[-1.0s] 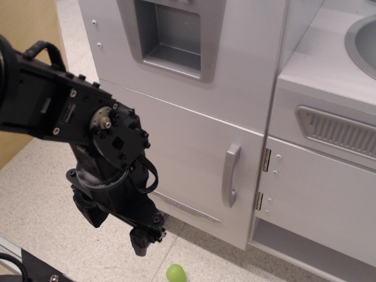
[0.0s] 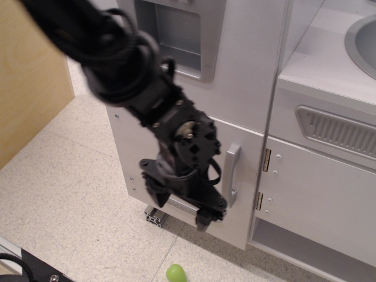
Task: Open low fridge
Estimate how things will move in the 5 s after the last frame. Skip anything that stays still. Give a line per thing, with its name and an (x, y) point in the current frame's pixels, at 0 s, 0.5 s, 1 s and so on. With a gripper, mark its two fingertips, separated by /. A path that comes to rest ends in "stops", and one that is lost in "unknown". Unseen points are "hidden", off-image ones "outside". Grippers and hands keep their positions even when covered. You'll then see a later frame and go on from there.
white lower fridge door: (183, 164) (183, 164) (183, 164) (181, 167) (177, 172) (173, 177) (173, 177) (173, 177) (167, 182) (138, 198) (98, 211)
black robot gripper: (160, 207)/(201, 231) (197, 182)/(236, 204) (207, 168)/(245, 187) (203, 173)/(227, 186) (199, 189)/(211, 197) (187, 184)/(213, 200) (194, 155)/(236, 176) (216, 154)/(256, 175) (210, 171)/(246, 194) (158, 205)/(193, 231) (106, 211)/(137, 238)

